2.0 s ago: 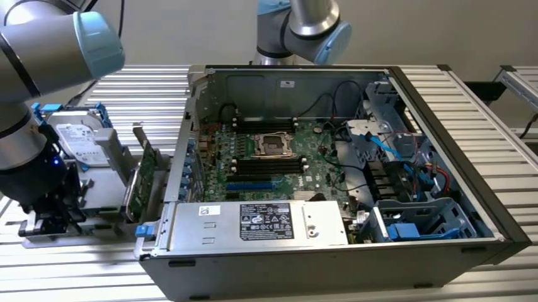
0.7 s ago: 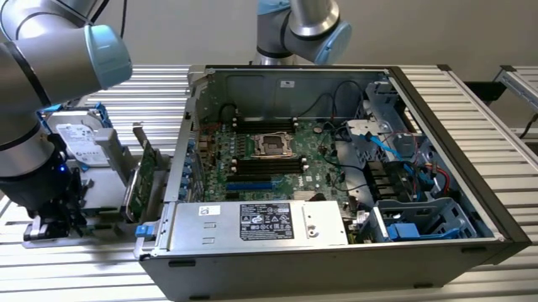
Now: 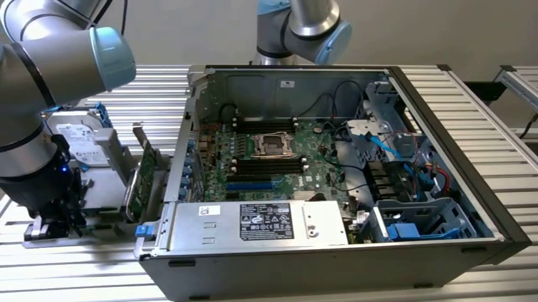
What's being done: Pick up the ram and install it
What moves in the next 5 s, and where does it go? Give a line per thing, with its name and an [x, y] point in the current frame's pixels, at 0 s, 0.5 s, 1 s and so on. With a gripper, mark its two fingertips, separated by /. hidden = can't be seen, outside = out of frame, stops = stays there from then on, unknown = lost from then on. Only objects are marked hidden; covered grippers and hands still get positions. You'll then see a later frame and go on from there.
green RAM stick: [71, 230] [71, 230] [71, 230] [71, 230] [71, 230] [71, 230] [70, 229] [68, 227] [67, 226] [63, 223] [58, 217]
gripper: [78, 226]/[74, 237] [78, 226]/[74, 237] [78, 226]/[74, 237] [78, 226]/[74, 237] [77, 230]/[75, 233] [76, 230]/[76, 232] [76, 230]/[76, 232] [76, 230]/[76, 232] [74, 228]/[73, 230] [70, 223]/[69, 225] [63, 217]/[62, 219]

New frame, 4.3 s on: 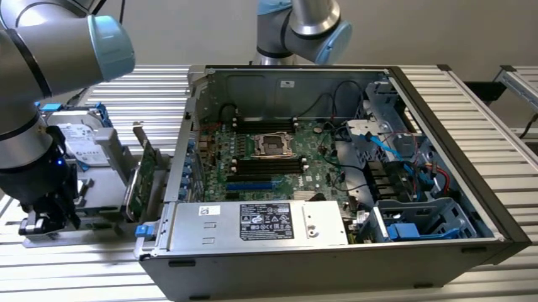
green RAM stick: [66, 225] [60, 219] [54, 214] [54, 206] [58, 198] [61, 188] [65, 177] [70, 166] [77, 153] [88, 139] [103, 133]
gripper: [72, 225]/[71, 227] [66, 220]/[65, 222] [59, 213]/[58, 215] [58, 205]/[58, 207] [63, 197]/[62, 199] [67, 187]/[66, 189] [72, 177]/[71, 179] [78, 166]/[76, 168] [84, 153]/[83, 156] [95, 140]/[94, 142] [110, 131]/[109, 133]

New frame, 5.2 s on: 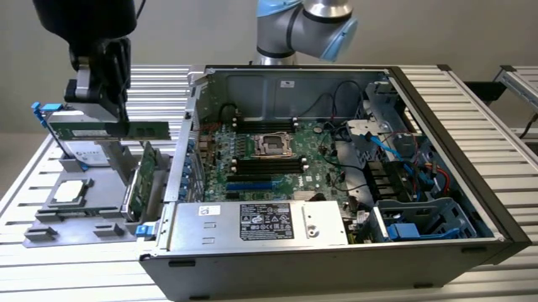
green RAM stick: [110, 131] [127, 128] [145, 124] [161, 121] [180, 119] [198, 117] [215, 115] [231, 113] [243, 111] [255, 108] [263, 105]
gripper: [117, 130]/[117, 132] [135, 127]/[134, 128] [151, 123]/[150, 125] [167, 120]/[166, 122] [185, 118]/[185, 120] [203, 116]/[203, 118] [220, 114]/[220, 116] [237, 112]/[237, 114] [250, 110]/[250, 112] [260, 107]/[260, 109] [268, 104]/[268, 106]

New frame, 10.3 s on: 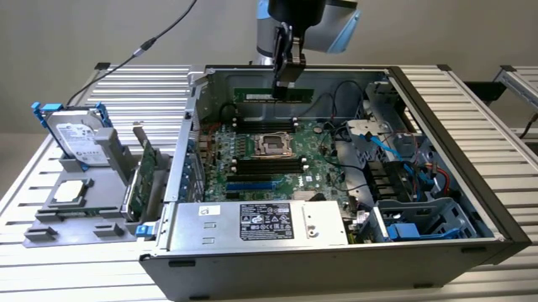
green RAM stick: [274, 96] [273, 100] [273, 104] [272, 108] [272, 112] [272, 116] [272, 120] [272, 124] [272, 128] [272, 133] [272, 137]
gripper: [277, 94]/[278, 96] [277, 98]/[277, 99] [277, 102]/[277, 104] [277, 107]/[277, 108] [276, 111]/[277, 112] [276, 115]/[276, 116] [276, 119]/[276, 120] [275, 123]/[276, 124] [275, 127]/[275, 128] [275, 131]/[275, 133] [275, 135]/[276, 137]

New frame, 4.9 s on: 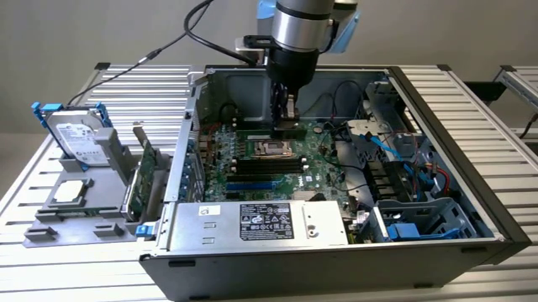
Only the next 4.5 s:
green RAM stick: [272, 136] [272, 140] [272, 144] [273, 147] [273, 150] [273, 154] [272, 155] stops
gripper: [275, 134]/[275, 136] [277, 138]/[277, 140] [276, 142]/[277, 143] [276, 145]/[277, 146] [276, 149]/[277, 150] [276, 152]/[277, 154] [275, 154]/[275, 155] stops

